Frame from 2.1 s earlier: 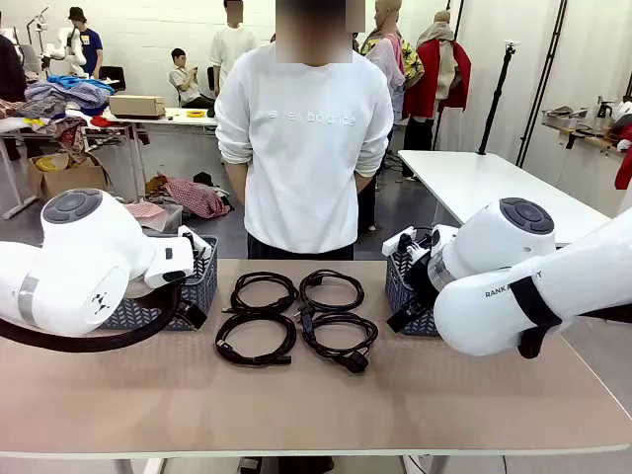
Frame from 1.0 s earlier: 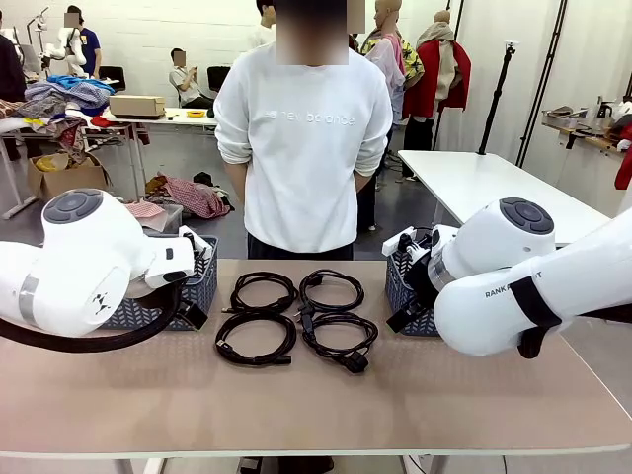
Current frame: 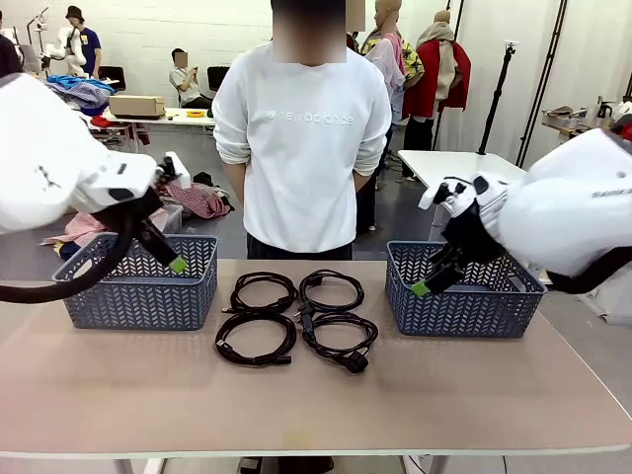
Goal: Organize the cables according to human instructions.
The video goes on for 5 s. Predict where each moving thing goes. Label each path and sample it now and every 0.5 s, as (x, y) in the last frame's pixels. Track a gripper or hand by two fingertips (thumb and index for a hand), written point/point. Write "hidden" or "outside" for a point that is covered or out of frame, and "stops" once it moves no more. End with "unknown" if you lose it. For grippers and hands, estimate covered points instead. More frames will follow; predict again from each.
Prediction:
hand on the left: outside outside outside outside (254, 265)/(247, 276) (230, 236)/(221, 249) (188, 206)/(175, 225) (173, 225)/(158, 250) (177, 226)/(164, 252) (173, 226)/(159, 252) (170, 226)/(156, 252)
robot's left gripper: (180, 268)/(163, 243) (152, 236)/(139, 216) (132, 234)/(117, 217) (133, 235)/(118, 217) (133, 235)/(118, 217) (133, 235)/(117, 217) (133, 235)/(117, 217) (133, 235)/(117, 217) (132, 235)/(117, 217) (162, 258)/(159, 229) (208, 312)/(221, 276)
robot's right gripper: (429, 266)/(413, 291) (443, 251)/(431, 274) (446, 244)/(436, 265) stops

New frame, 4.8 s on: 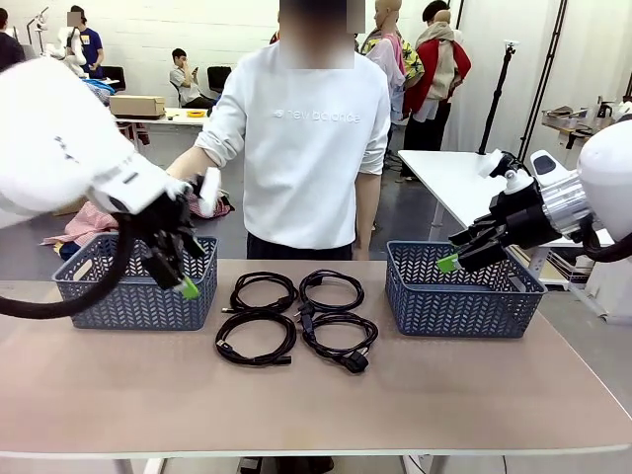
hand on the left: (172, 226)/(158, 252) (168, 226)/(154, 253) (168, 226)/(154, 252) (167, 226)/(154, 252) (167, 226)/(154, 252) (170, 225)/(157, 250) (173, 224)/(158, 250) (172, 225)/(157, 250) (172, 225)/(157, 251) (170, 225)/(155, 251) (172, 216)/(158, 239)
robot's left gripper: (192, 291)/(200, 256) (225, 330)/(239, 294) (229, 330)/(238, 295) (232, 333)/(241, 298) (244, 361)/(254, 328) (244, 373)/(254, 343) (246, 372)/(255, 342) (243, 375)/(252, 346) (248, 371)/(254, 352) (252, 361)/(252, 359) (248, 363)/(250, 359)

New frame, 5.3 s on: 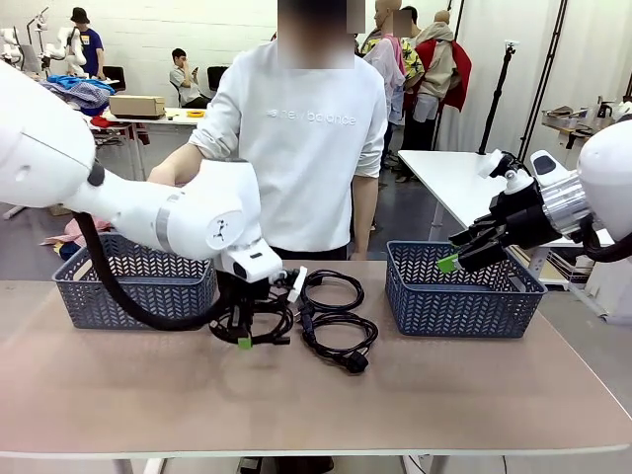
coiled black cable: (252, 321) (233, 245) (184, 226) (152, 224) (150, 250) (157, 292) stops
hand on the left: (173, 209)/(160, 230) (227, 236)/(217, 250) (237, 253)/(230, 265) (243, 263)/(237, 275) (243, 263)/(237, 274) (242, 262)/(236, 274) (241, 262)/(236, 274) (241, 262)/(235, 274) (241, 262)/(235, 274) (241, 262)/(235, 274) (232, 252)/(225, 264)
robot's left gripper: (246, 347)/(247, 343) (229, 280)/(231, 276) (179, 240)/(180, 237) (146, 252)/(147, 249) (151, 264)/(151, 261) (150, 267)/(150, 255) (146, 266)/(145, 245) (145, 268)/(143, 247) (146, 268)/(143, 247) (185, 262)/(180, 240) (201, 283)/(197, 256)

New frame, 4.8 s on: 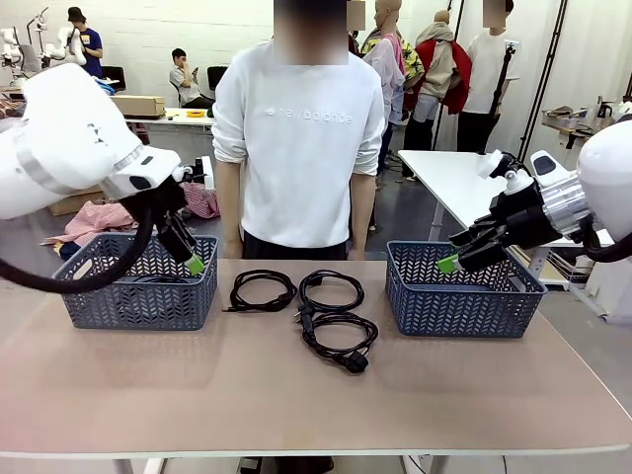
hand on the left: (242, 262)/(236, 274) (217, 237)/(208, 251) (192, 211)/(180, 228) (180, 218)/(167, 241) (182, 221)/(170, 245) (179, 219)/(166, 244) stops
hand on the right: (348, 264)/(353, 276) (350, 263)/(355, 275) (353, 263)/(357, 275) (361, 263)/(366, 275) (365, 263)/(370, 275) (363, 264)/(368, 276) (359, 264)/(364, 276) (362, 264)/(367, 276) (366, 264)/(371, 276) stops
robot's left gripper: (199, 272)/(194, 247) (202, 288)/(198, 259) (202, 289)/(198, 260) (202, 289)/(198, 260) (202, 289)/(198, 260) (202, 289)/(200, 260) (235, 274)/(240, 246) (248, 273)/(252, 250) (250, 274)/(255, 252) (251, 281)/(255, 259) (254, 299)/(259, 277)

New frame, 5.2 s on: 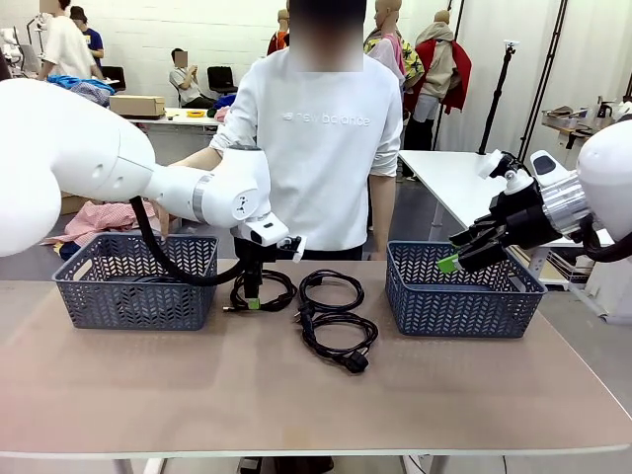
coiled black cable: (263, 291) (263, 291) (263, 291) (263, 291) (263, 289) (259, 278) (236, 240) (212, 202) (186, 211) (158, 232) (154, 248)
hand on the left: (176, 217)/(164, 242) (175, 217)/(163, 241) (175, 217)/(163, 241) (175, 217)/(163, 241) (175, 217)/(163, 240) (181, 218)/(169, 240) (215, 237)/(206, 254) (249, 255)/(243, 268) (251, 260)/(245, 272) (246, 262)/(240, 274) (240, 262)/(234, 274)
hand on the right: (369, 265)/(374, 276) (369, 265)/(374, 276) (368, 265)/(373, 276) (369, 265)/(374, 276) (370, 265)/(375, 277) (371, 266)/(376, 277) (369, 266)/(374, 277) (367, 266)/(372, 277) (362, 265)/(367, 277) (356, 265)/(361, 277) (349, 264)/(354, 276)
robot's left gripper: (254, 307)/(259, 285) (255, 316)/(259, 294) (256, 317)/(260, 298) (259, 313)/(261, 303) (260, 310)/(260, 309) (261, 302)/(261, 299) (257, 251)/(257, 248) (214, 218)/(215, 215) (160, 240)/(160, 237) (151, 256)/(151, 252) (152, 262)/(152, 255)

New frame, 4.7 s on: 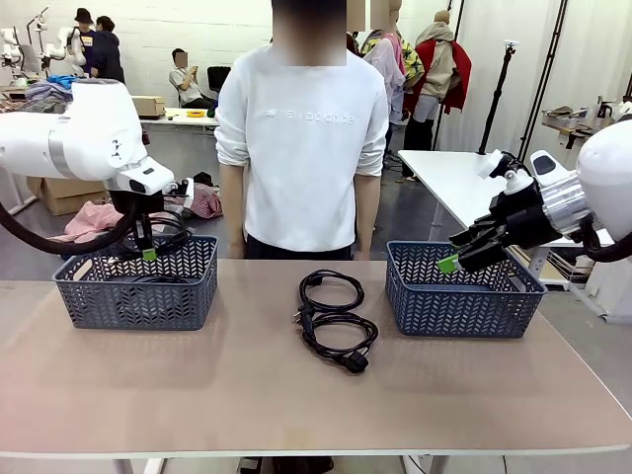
coiled black cable: (153, 237) (155, 257) (161, 279) stops
hand on the left: (244, 263)/(238, 275) (239, 262)/(233, 274) (237, 262)/(231, 274) (238, 262)/(232, 274) (240, 262)/(234, 274) (242, 262)/(236, 274) (243, 262)/(237, 274) (244, 262)/(238, 274) (244, 258)/(237, 270) (199, 220)/(187, 239) (181, 218)/(169, 241)
robot's left gripper: (151, 259)/(151, 256) (152, 264)/(152, 253) (151, 263)/(150, 244) (153, 266)/(151, 245) (154, 266)/(152, 245) (178, 256)/(174, 235) (213, 249)/(209, 226) (226, 266)/(223, 242) (233, 270)/(230, 246) stops

